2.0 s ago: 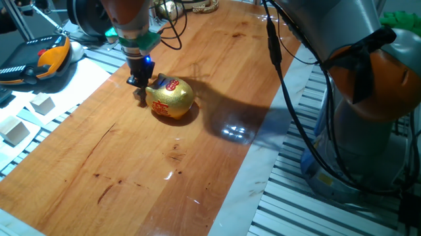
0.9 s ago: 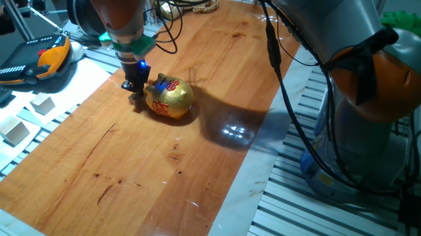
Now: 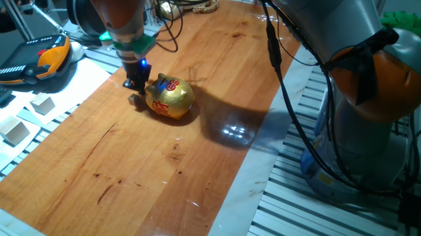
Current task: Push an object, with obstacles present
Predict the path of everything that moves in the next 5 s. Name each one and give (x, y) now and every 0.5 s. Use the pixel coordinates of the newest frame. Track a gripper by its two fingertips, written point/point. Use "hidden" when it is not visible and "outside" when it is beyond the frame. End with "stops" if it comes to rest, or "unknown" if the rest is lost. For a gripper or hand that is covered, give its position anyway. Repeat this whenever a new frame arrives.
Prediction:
gripper: (141, 92)/(141, 92) (148, 80)/(148, 80) (152, 73)/(152, 73) (148, 85)/(148, 85) (139, 92)/(139, 92) (139, 92)/(139, 92) (139, 92)/(139, 92) (139, 92)/(139, 92) (139, 92)/(139, 92) (136, 93)/(136, 93) (132, 97)/(132, 97)

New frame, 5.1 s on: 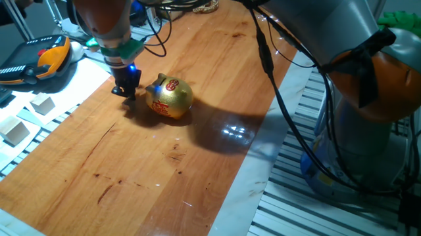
small wooden cube: (128, 105) (122, 110) (118, 115) (115, 120) stops
gripper: (131, 99)/(131, 99) (126, 103)/(126, 103) (121, 108)/(121, 108) (119, 112)/(119, 112) (119, 114)/(119, 114) (117, 107)/(117, 107) (111, 109)/(111, 109) (107, 111)/(107, 111) (106, 115)/(106, 115) stops

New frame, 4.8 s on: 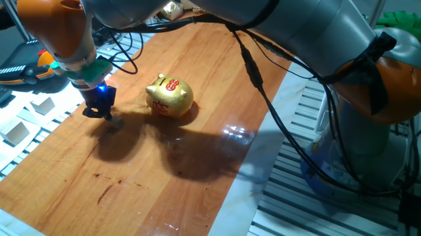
small wooden cube: (116, 122) (119, 123) (123, 125) (127, 126) (130, 127) (134, 128) (136, 129) (139, 130) (142, 132) (145, 133) (148, 134)
gripper: (107, 116)/(107, 116) (109, 118)/(109, 118) (113, 118)/(113, 118) (118, 120)/(118, 120) (121, 120)/(121, 120) (124, 122)/(124, 122) (130, 123)/(130, 123) (132, 126)/(132, 126) (134, 126)/(134, 126) (136, 128)/(136, 128) (140, 129)/(140, 129)

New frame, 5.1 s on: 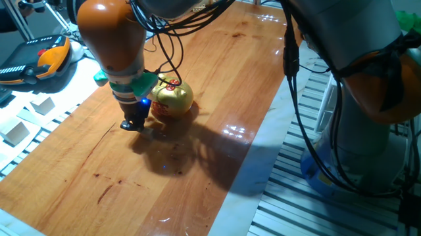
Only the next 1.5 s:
gripper: (140, 129)/(140, 129) (137, 127)/(137, 127) (130, 116)/(130, 116) (128, 101)/(128, 101)

